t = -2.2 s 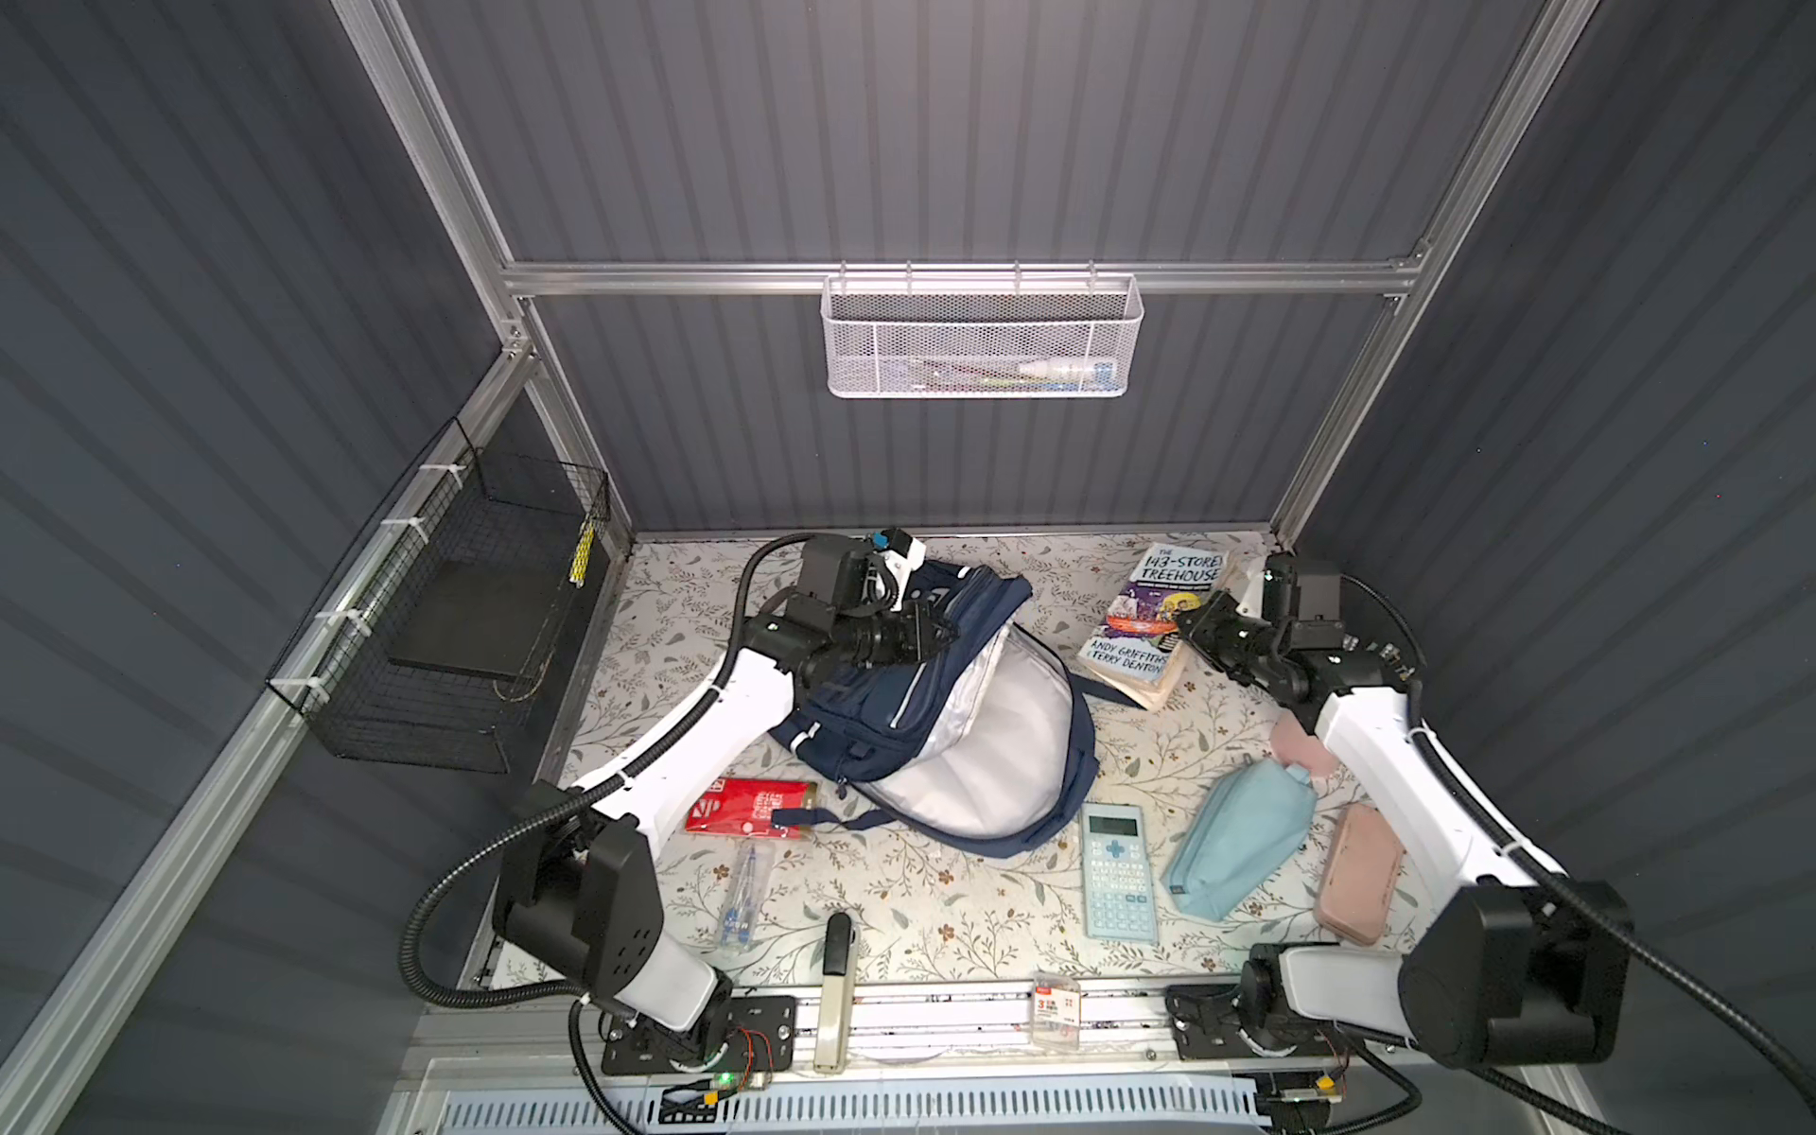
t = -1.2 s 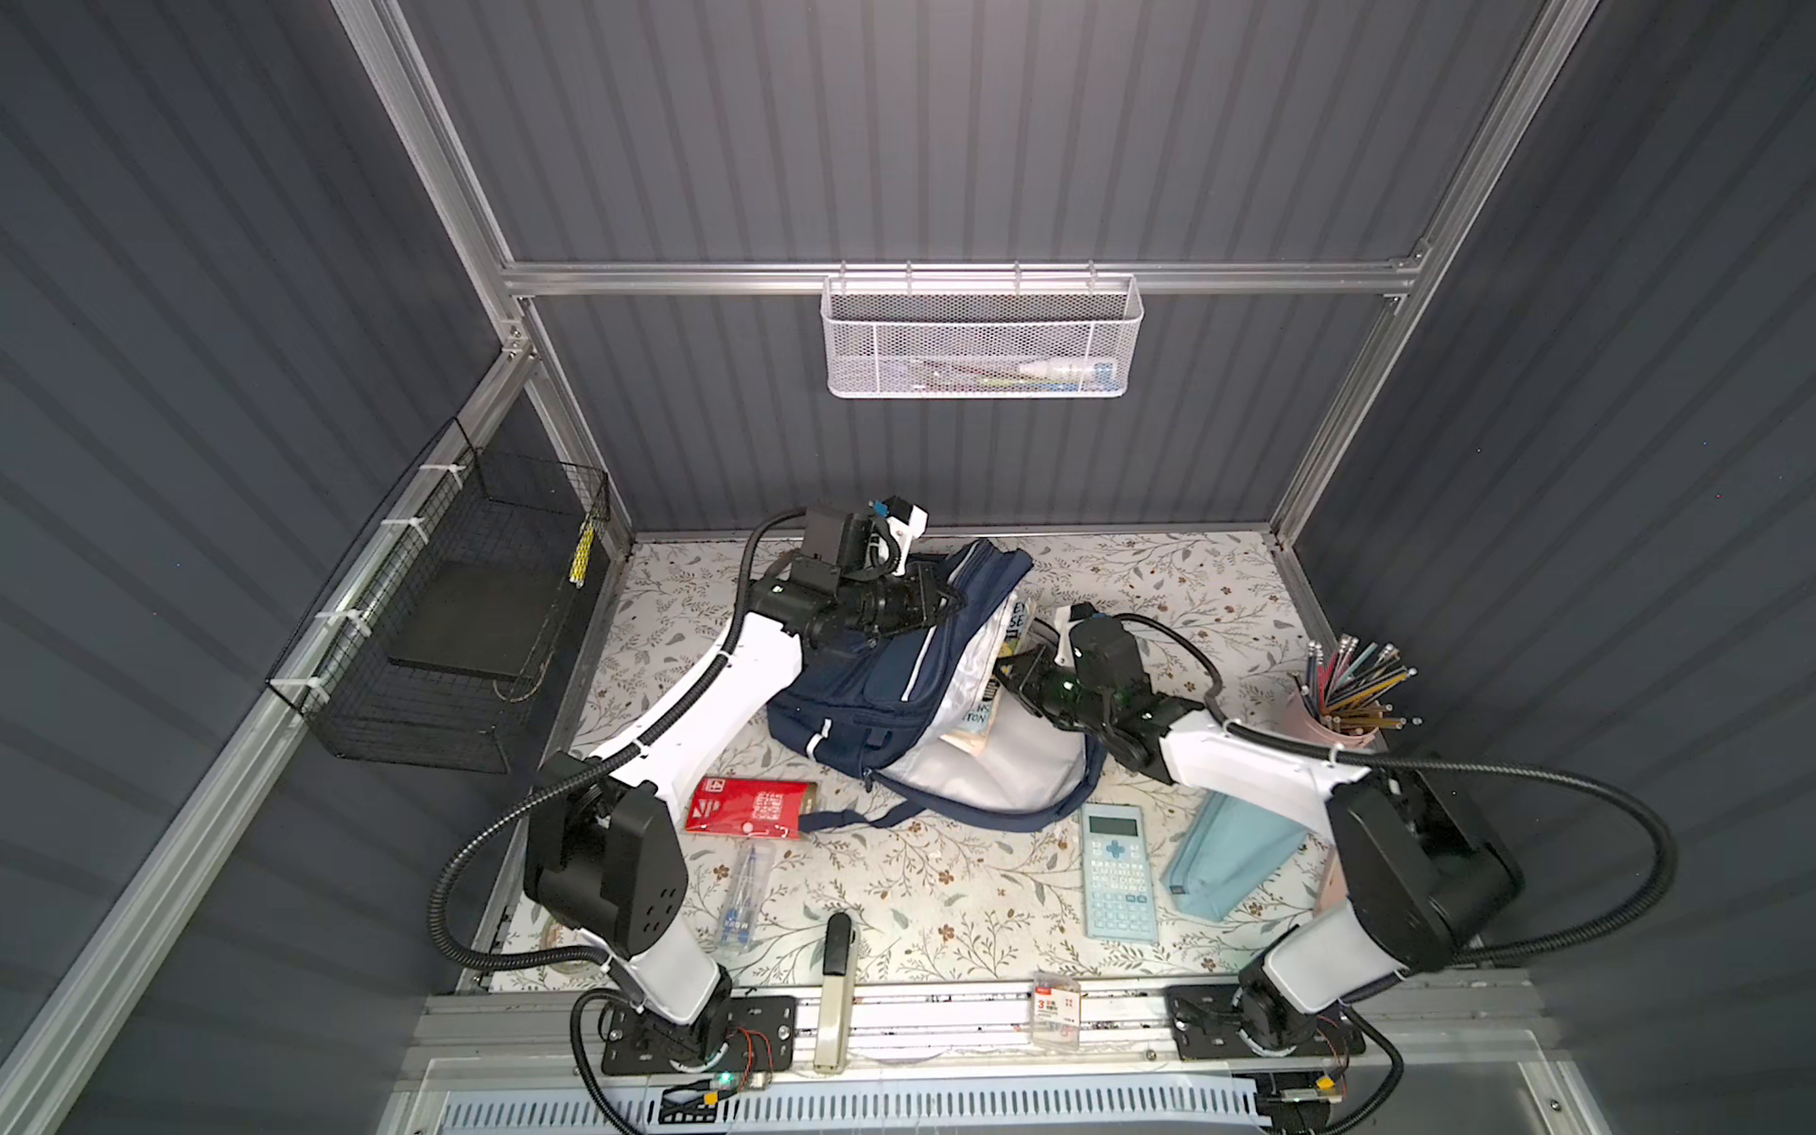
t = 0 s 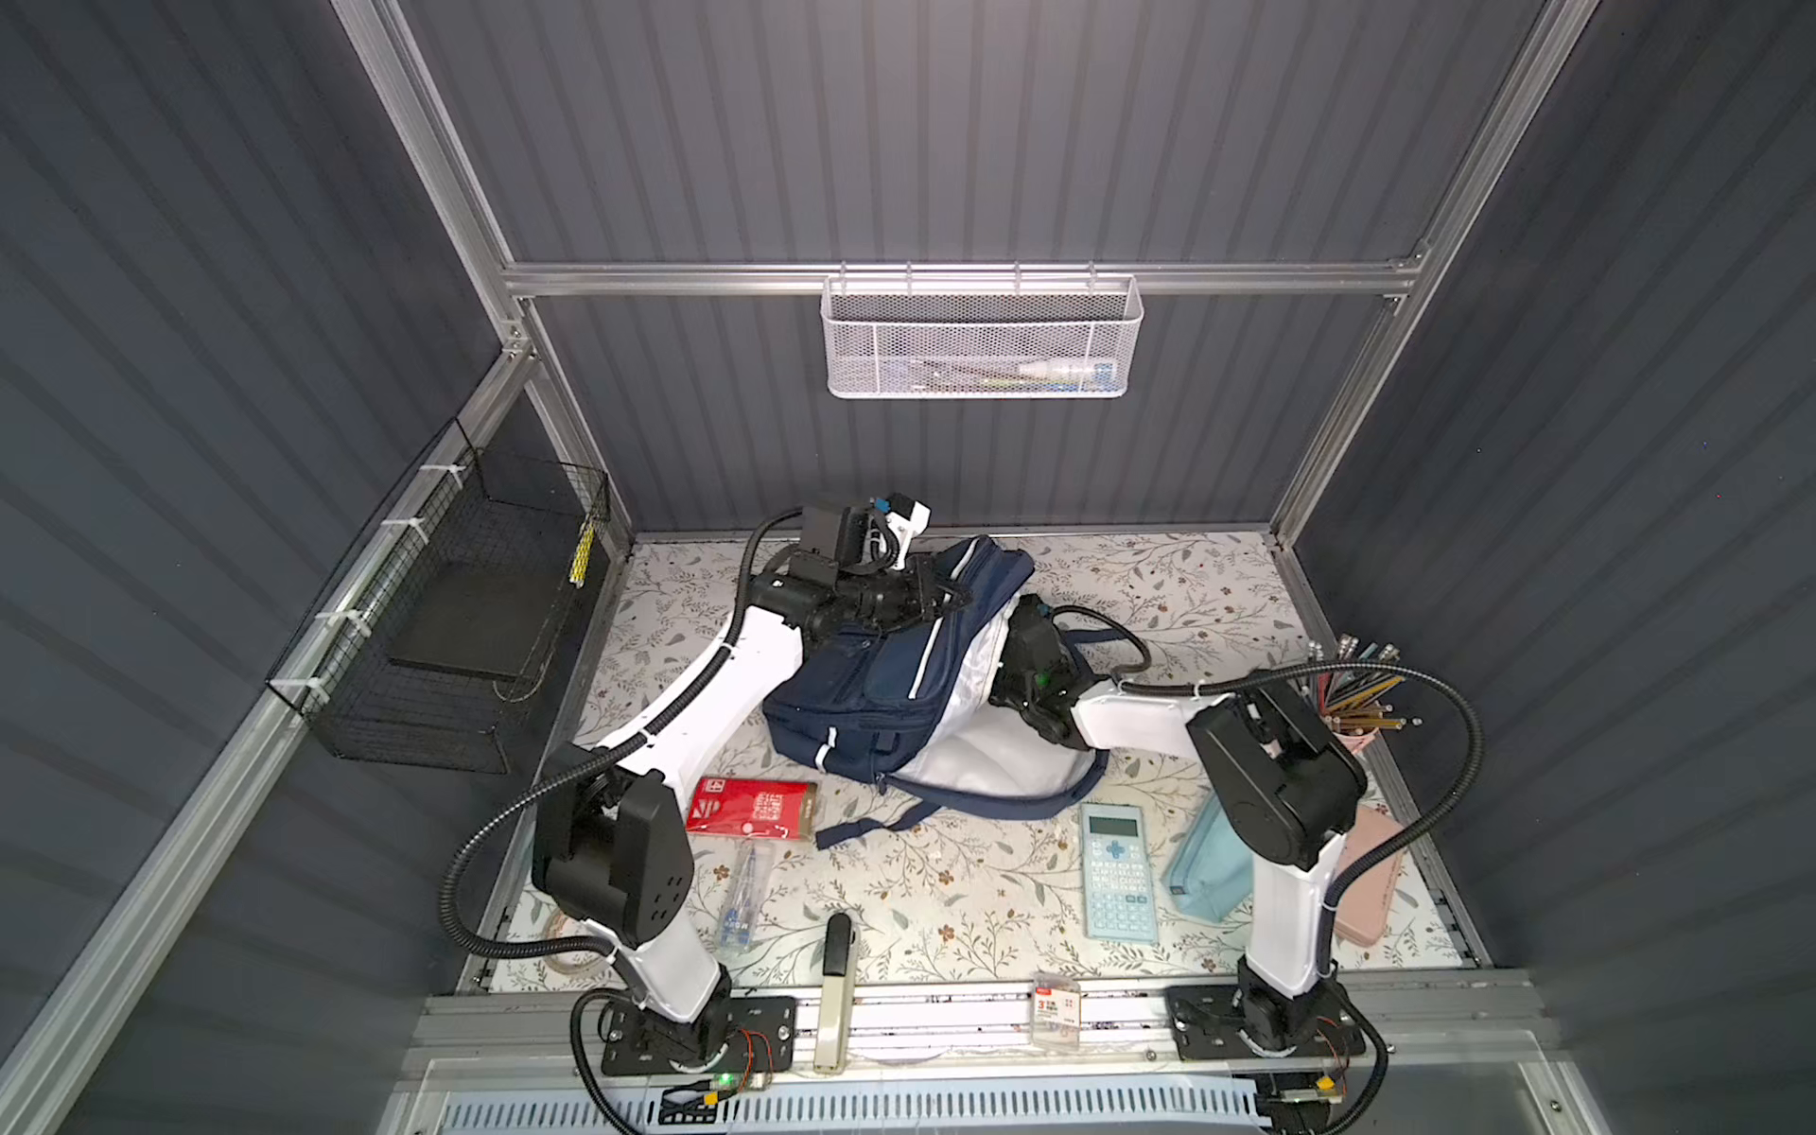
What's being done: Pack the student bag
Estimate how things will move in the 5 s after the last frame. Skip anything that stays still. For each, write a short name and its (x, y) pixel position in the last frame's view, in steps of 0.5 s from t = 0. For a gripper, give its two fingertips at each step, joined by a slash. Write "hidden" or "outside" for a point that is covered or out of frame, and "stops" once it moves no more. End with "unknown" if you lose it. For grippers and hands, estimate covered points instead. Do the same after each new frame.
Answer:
robot's left gripper: (971, 598)/(973, 597) (973, 605)/(975, 604) (987, 612)/(988, 612) (990, 605)/(991, 604) (987, 601)/(989, 600) (986, 601)/(987, 601) (961, 599)/(999, 586) (826, 671)/(860, 650) (847, 782)/(881, 745) (834, 800)/(858, 762) (868, 773)/(869, 772)
robot's right gripper: (946, 639)/(954, 648) (966, 653)/(990, 675) (1043, 735)/(1095, 747) (923, 790)/(961, 779) (867, 787)/(900, 773) (881, 773)/(890, 769) (874, 784)/(887, 778) (871, 777)/(920, 756) (888, 811)/(918, 801) stops

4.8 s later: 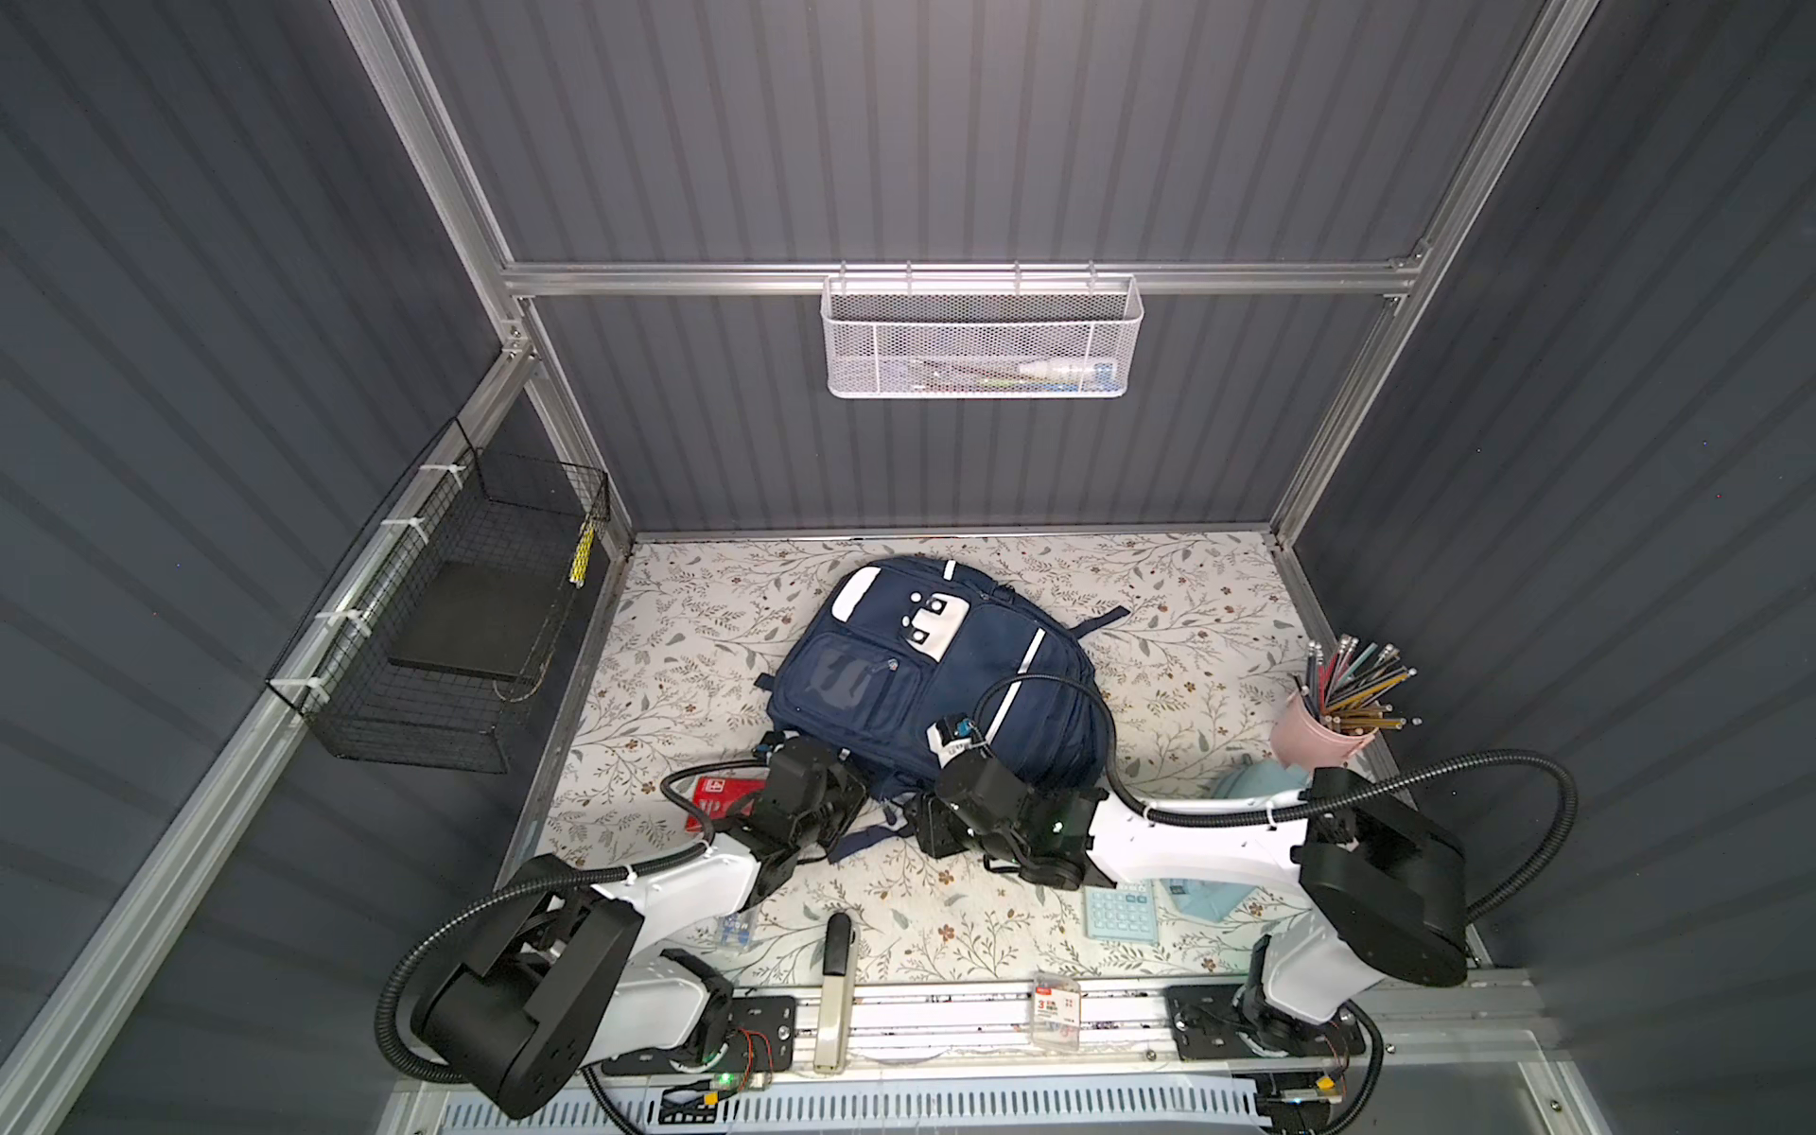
robot's left gripper: (863, 782)/(870, 772) (871, 769)/(872, 767) (876, 751)/(877, 750) (885, 739)/(886, 737) (883, 734)/(884, 733) (884, 739)/(885, 738) (887, 741)/(888, 740) (847, 732)/(848, 731) (845, 736)/(869, 700) (879, 812)/(906, 771) (914, 796)/(915, 794)
robot's right gripper: (901, 807)/(930, 800) (877, 811)/(912, 798) (877, 801)/(908, 790) (875, 819)/(910, 810) (879, 770)/(900, 765) (904, 775)/(906, 775) (950, 800)/(952, 800) (1038, 801)/(1040, 801) (991, 835)/(993, 835) (913, 818)/(915, 817) (945, 822)/(946, 821)

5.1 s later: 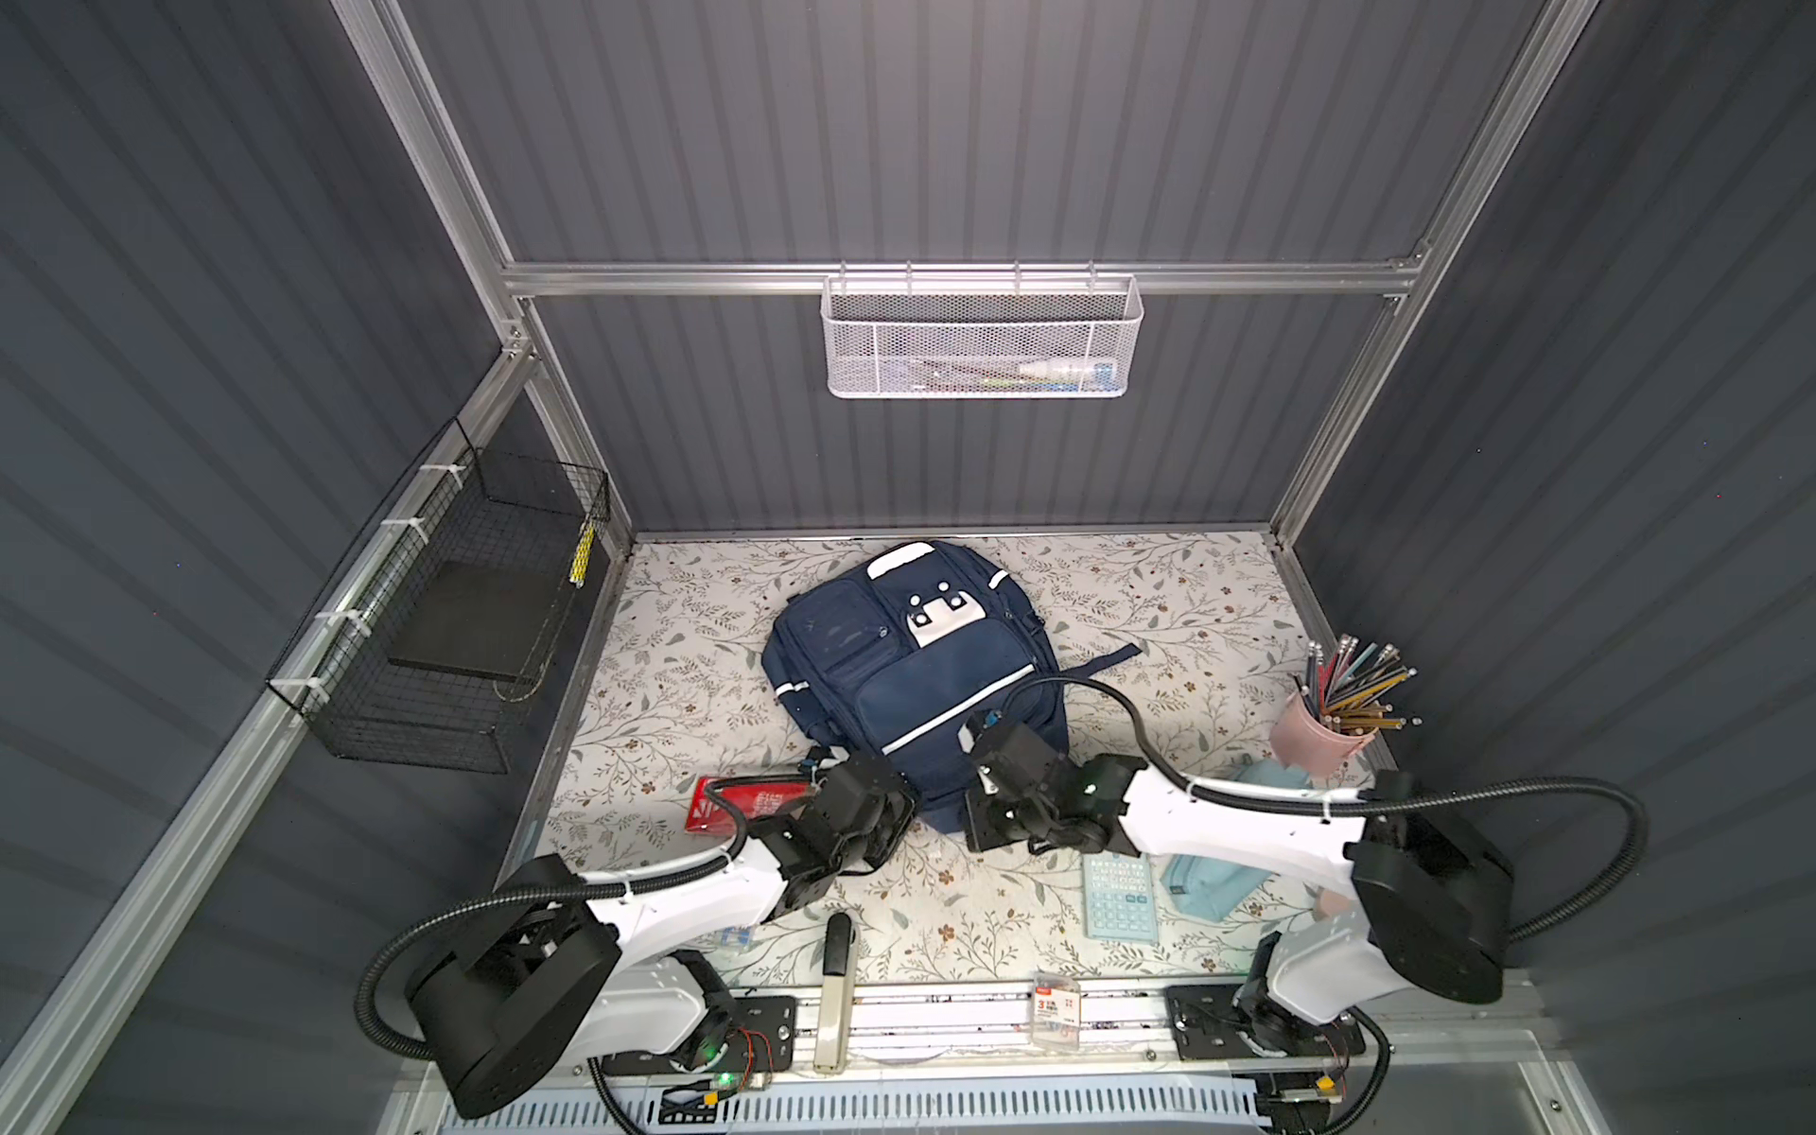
navy blue backpack: (914, 675) (914, 675) (958, 680) stops
robot's left gripper: (914, 794)/(915, 792) (913, 777)/(914, 776) (855, 766)/(879, 736) (837, 765)/(871, 717) (874, 758)/(876, 756) (869, 755)/(872, 752) (860, 749)/(862, 746) (842, 730)/(844, 728) (798, 702)/(837, 657) (874, 737)/(913, 699) (882, 801)/(932, 754)
robot's right gripper: (958, 814)/(959, 814) (1047, 762)/(1049, 762) (1020, 818)/(1022, 817) (906, 787)/(908, 786) (903, 796)/(904, 795) (989, 784)/(991, 784) (1055, 753)/(1057, 753) (1041, 774)/(1043, 773) (956, 787)/(993, 779) (1008, 776)/(1045, 771) (998, 801)/(1033, 794)

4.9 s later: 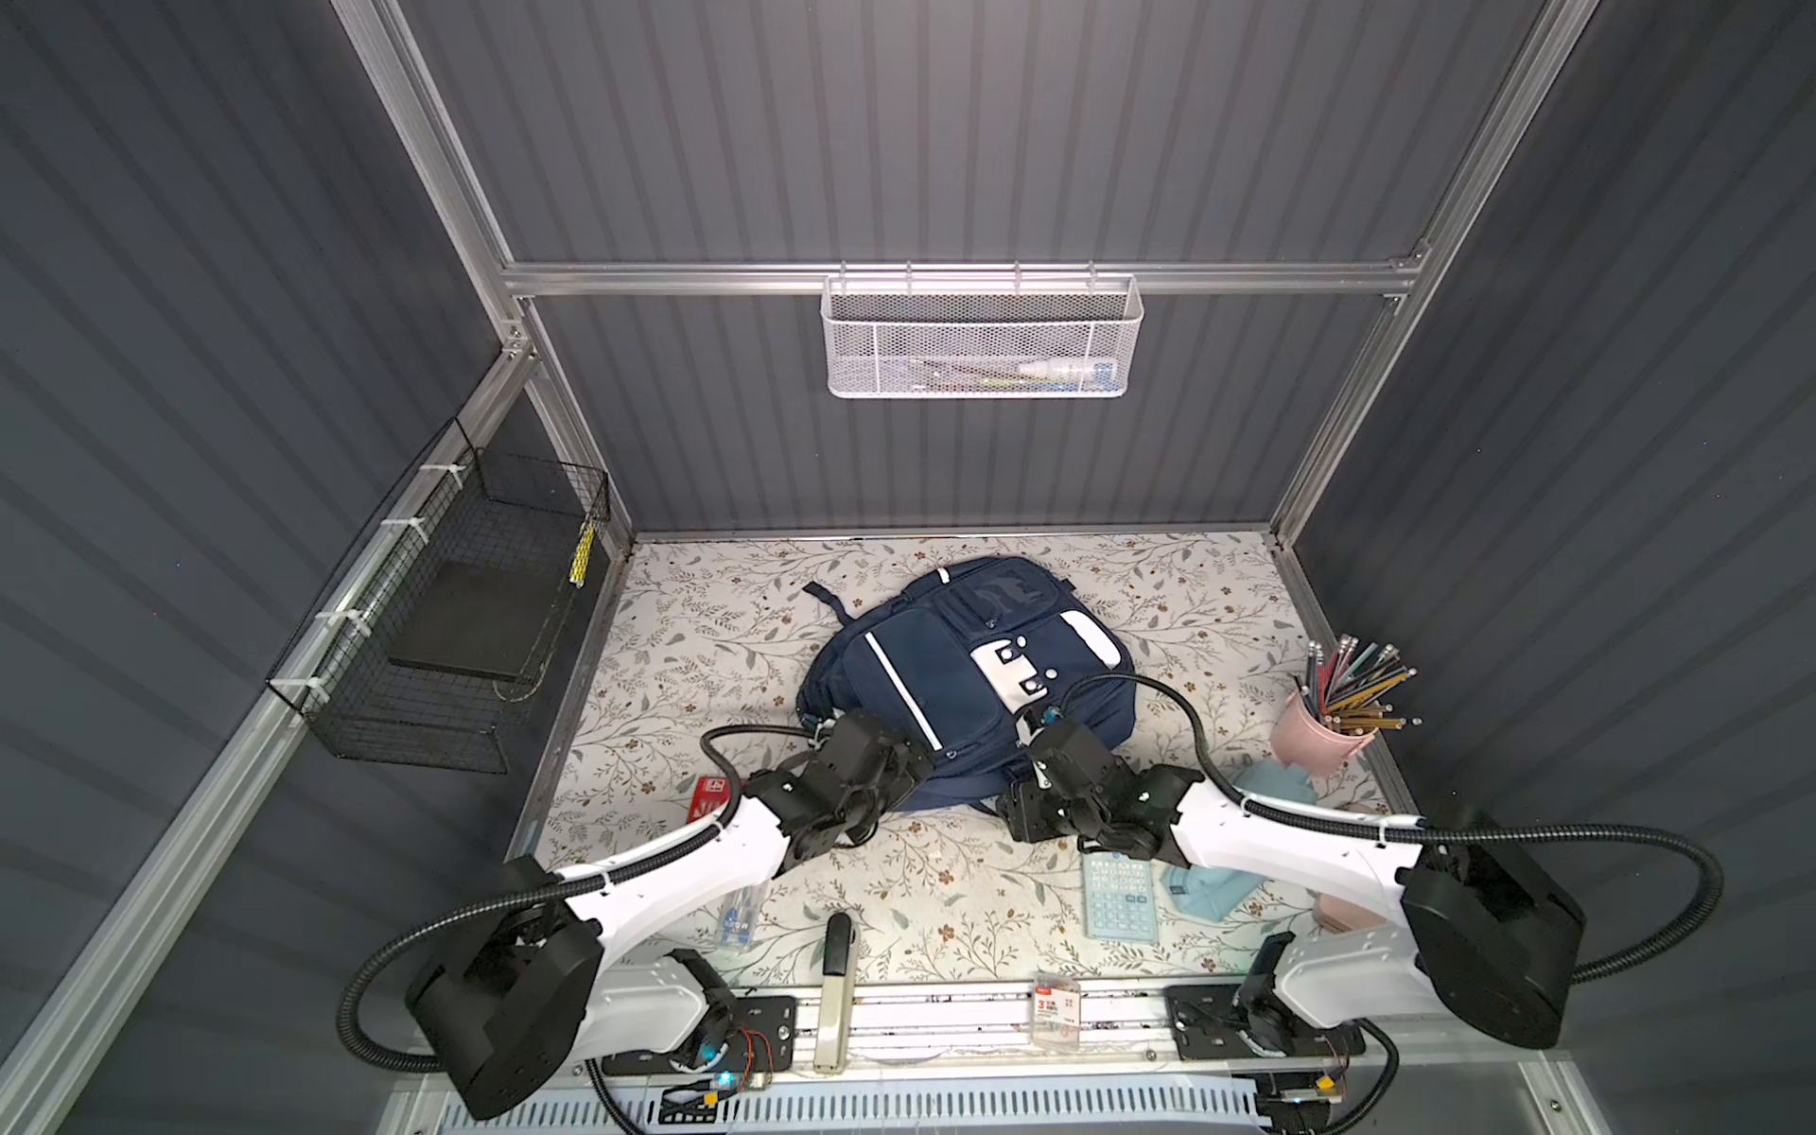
robot's left gripper: (880, 798)/(929, 752) (916, 776)/(931, 761) (944, 734)/(946, 731) (944, 732)/(947, 730) (948, 730)/(950, 728) (919, 730)/(921, 727) (863, 725)/(903, 674) (990, 717)/(1036, 691) (1009, 745)/(1042, 728) (1015, 750)/(1040, 731) (1020, 749)/(1022, 747)
robot's right gripper: (995, 802)/(1030, 795) (1015, 802)/(1049, 797) (1011, 782)/(1045, 778) (1016, 779)/(1051, 774) (1020, 755)/(1024, 754) (1027, 762)/(1029, 762) (1051, 726)/(1108, 728) (1107, 654)/(1156, 677) (1094, 668)/(1125, 683) (1093, 675)/(1118, 686) (1093, 681)/(1111, 690)

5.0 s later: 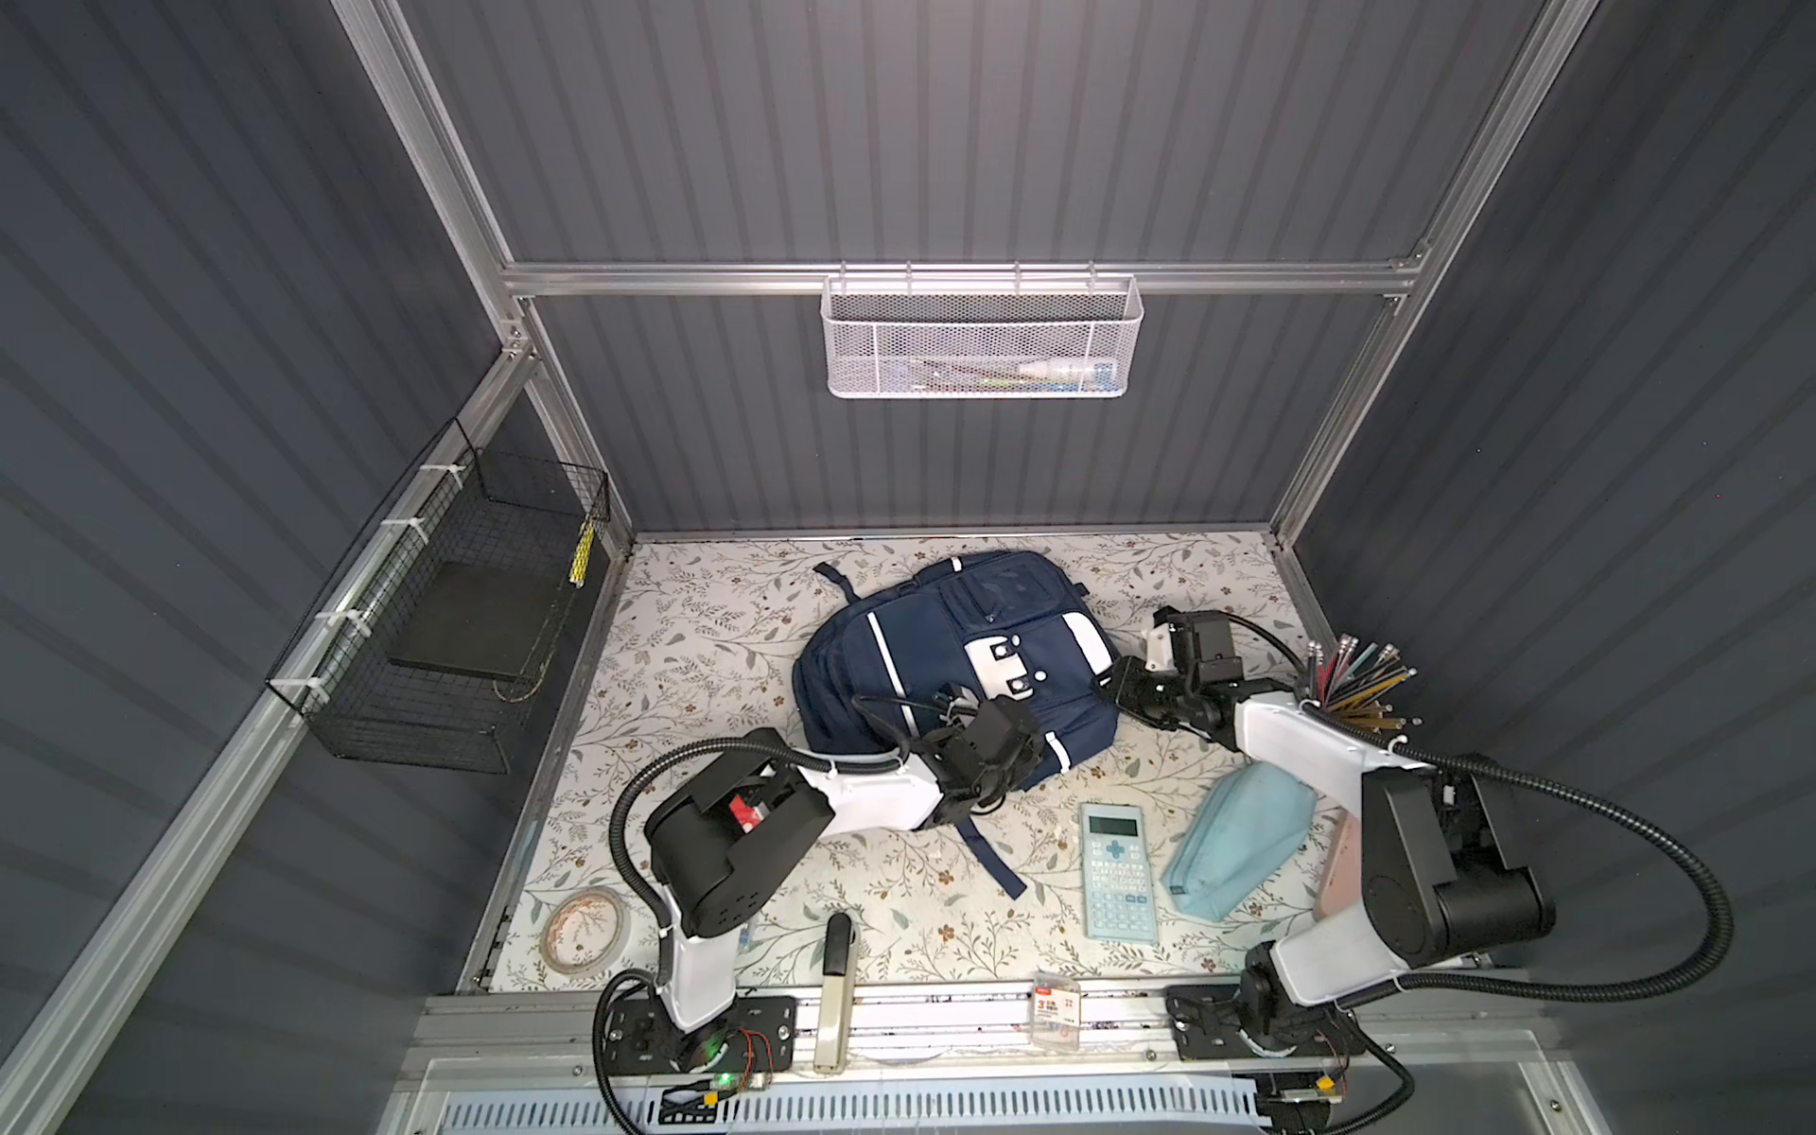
navy blue backpack: (956, 675) (951, 677) (946, 679) (941, 680) (932, 676) (939, 683) (950, 692) (956, 690) (1002, 667) (1006, 675) (1010, 681)
robot's left gripper: (1020, 749)/(1022, 747) (1004, 751)/(1007, 749) (998, 751)/(1001, 750) (1011, 749)/(1014, 748) (1012, 749)/(1015, 748) (990, 757)/(993, 756) (1007, 753)/(1010, 752) (1014, 749)/(1017, 749) (990, 771)/(993, 771) (981, 763)/(984, 764) (1024, 781)/(1026, 781)
robot's right gripper: (1093, 681)/(1111, 690) (1104, 691)/(1110, 695) (1098, 683)/(1133, 696) (1030, 715)/(1053, 735) (1016, 691)/(1033, 707) (1027, 693)/(1028, 694) (1057, 687)/(1058, 688) (1068, 684)/(1069, 685) (1110, 671)/(1111, 672) (1126, 642)/(1154, 665) (1036, 701)/(1063, 727)

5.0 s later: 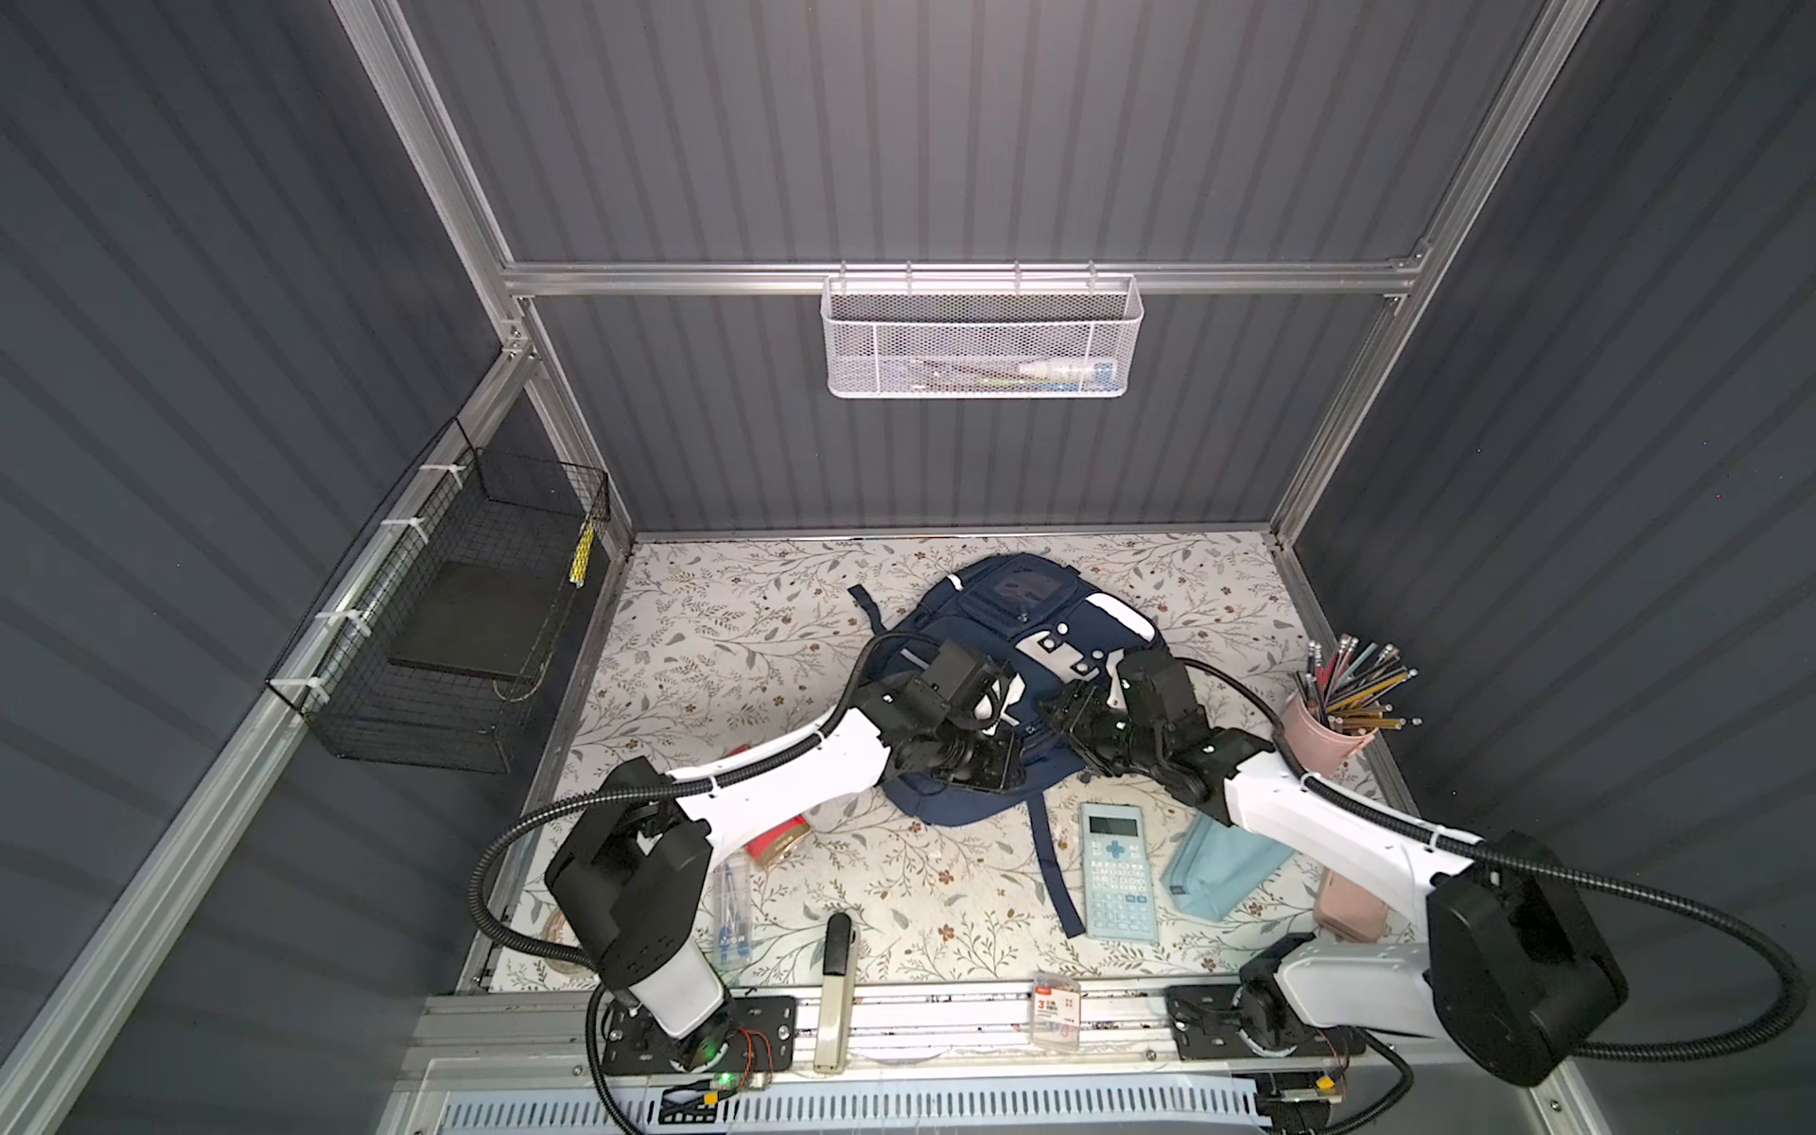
navy blue backpack: (1010, 681) (1007, 684) (1021, 672) (1015, 681) (1008, 690) (1004, 695) (1011, 691) (1002, 684) (985, 707) (970, 709) (969, 706)
robot's left gripper: (1024, 781)/(1026, 781) (998, 771)/(1001, 772) (969, 751)/(972, 752) (1007, 781)/(1010, 781) (1047, 785)/(1050, 785) (1051, 774)/(1054, 775) (1000, 770)/(1002, 770) (981, 767)/(984, 768) (1051, 815)/(1054, 816) (1056, 786)/(1058, 787) (1063, 776)/(1066, 776)
robot's right gripper: (1036, 701)/(1063, 727) (1055, 707)/(1056, 709) (1072, 687)/(1074, 689) (1067, 678)/(1075, 684) (1082, 671)/(1118, 698) (1061, 719)/(1067, 726) (1076, 707)/(1080, 711) (1084, 691)/(1088, 693) (1089, 637)/(1121, 655) (1066, 711)/(1102, 731) (1059, 722)/(1089, 747)

